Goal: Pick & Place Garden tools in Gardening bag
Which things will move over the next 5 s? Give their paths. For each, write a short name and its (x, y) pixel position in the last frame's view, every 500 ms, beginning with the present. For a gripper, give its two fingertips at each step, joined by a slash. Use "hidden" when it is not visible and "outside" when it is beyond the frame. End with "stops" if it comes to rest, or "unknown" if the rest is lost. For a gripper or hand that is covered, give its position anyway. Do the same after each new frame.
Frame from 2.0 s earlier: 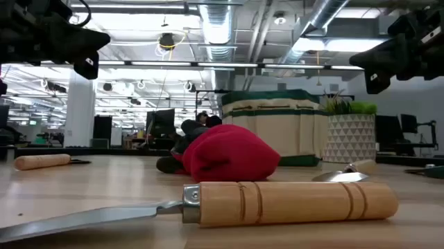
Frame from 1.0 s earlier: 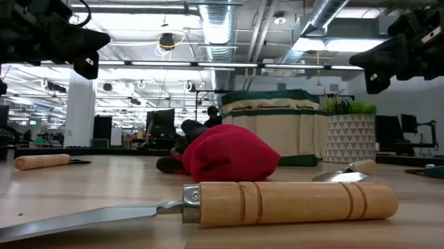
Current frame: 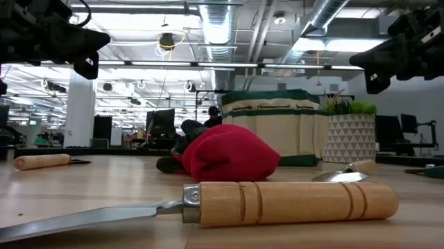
red and black gardening gloves: (221, 152) (221, 152) (221, 152) (221, 152) (221, 152) (221, 152) (221, 152) (203, 152) (202, 152) (225, 136) (243, 17)
robot's left gripper: (110, 41)/(109, 41) (110, 38)/(109, 37) (113, 11)/(112, 10) outside outside outside outside outside outside outside outside
robot's right gripper: (349, 63)/(349, 63) (349, 51)/(349, 51) (351, 22)/(350, 24) outside outside (231, 45)/(245, 73) (213, 111)/(233, 121) (193, 137)/(218, 147) (189, 171)/(227, 180) (234, 147)/(238, 148) (242, 30)/(244, 33)

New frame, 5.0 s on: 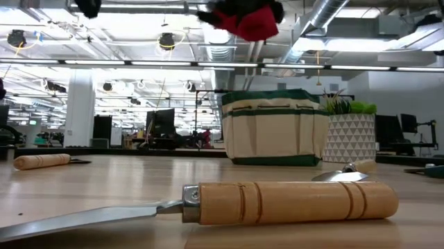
red and black gardening gloves: (243, 17) (258, 41) hidden hidden hidden hidden hidden hidden hidden hidden hidden
robot's left gripper: outside outside (115, 12)/(115, 12) (118, 31)/(118, 31) (119, 37)/(119, 37) (131, 38)/(131, 38) (130, 69)/(130, 69) (90, 104)/(90, 104) (89, 106)/(95, 104) (68, 124)/(87, 122) (69, 134)/(85, 131)
robot's right gripper: (242, 30)/(244, 33) (260, 56)/(260, 57) (276, 96)/(274, 97) (279, 101)/(274, 102) (277, 78)/(273, 82) (300, 25)/(302, 36) outside/(321, 1) outside outside outside outside

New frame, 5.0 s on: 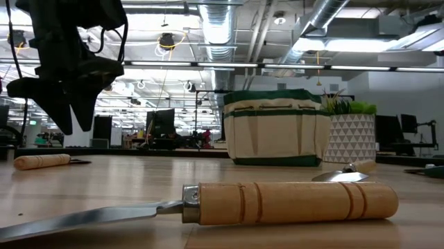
wooden-handled garden trowel: (50, 162) (50, 162) (50, 160) (50, 158) (51, 156) (63, 154) (87, 133) (130, 100) (176, 32) (203, 32) (208, 48)
robot's left gripper: (69, 134)/(85, 131) (57, 145)/(73, 143) (61, 157)/(78, 157) (52, 167)/(63, 168) (69, 157)/(70, 157) (82, 153)/(83, 153) (104, 130)/(105, 130) (140, 96)/(140, 96) (180, 23)/(180, 23) (205, 25)/(205, 24) (203, 46)/(203, 46)
robot's right gripper: outside outside outside/(371, 18) outside/(371, 19) (378, 21)/(374, 41) (374, 27)/(372, 50) outside outside (399, 17)/(398, 18) (377, 34)/(376, 35) (377, 34)/(376, 36)

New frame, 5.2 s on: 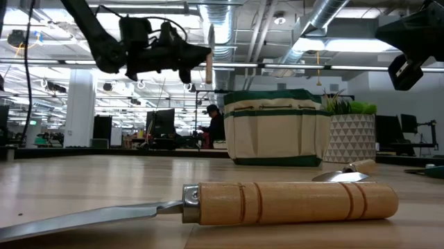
wooden-handled garden trowel: (210, 55) hidden hidden hidden hidden hidden hidden (234, 1) (235, 5) stops
robot's left gripper: (211, 52)/(211, 51) (217, 41)/(217, 41) (222, 32)/(222, 32) outside outside outside outside outside outside stops
robot's right gripper: (377, 34)/(376, 36) (377, 34)/(376, 36) (377, 34)/(376, 36) (377, 34)/(375, 36) (362, 49)/(362, 51) (360, 33)/(359, 35) outside outside outside outside outside

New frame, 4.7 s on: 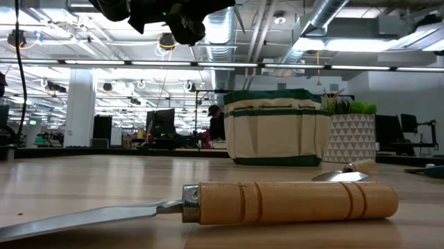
wooden-handled garden trowel: (234, 6) (234, 7) (236, 9) (253, 4) (273, 34) (279, 65) (282, 79) (284, 89) (284, 95) hidden hidden
robot's left gripper: outside outside outside (232, 5)/outside (225, 21)/(225, 12) (221, 28)/(221, 19) (220, 26)/(220, 17) (220, 25)/(220, 16) (220, 23)/(219, 13) stops
robot's right gripper: outside outside outside outside (273, 10)/(276, 10) (270, 49)/(274, 49) (282, 60)/(286, 61) (278, 72)/(282, 73) (279, 82)/(283, 82) (275, 95)/(280, 94) (273, 94)/(280, 93)

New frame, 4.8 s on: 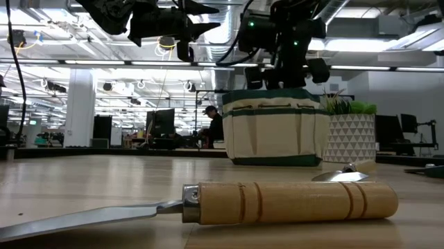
robot's left gripper: (219, 22)/(218, 13) (219, 21)/(218, 12) (219, 21)/(218, 12) (219, 21)/(218, 11) (219, 21)/(218, 11) (219, 20)/(218, 11) (219, 20)/(218, 10) (219, 20)/(218, 10) (218, 18)/(217, 9) (217, 19)/(216, 10) (213, 10)/(212, 0)
robot's right gripper: (273, 95)/(281, 94) (274, 90)/(282, 88) (272, 88)/(289, 86) (276, 74)/(293, 73) (265, 62)/(272, 62) (267, 73)/(268, 73) (269, 86)/(269, 86) (273, 88)/(273, 88) (307, 40)/(312, 42) (343, 52)/(371, 57) (344, 112)/(385, 111)

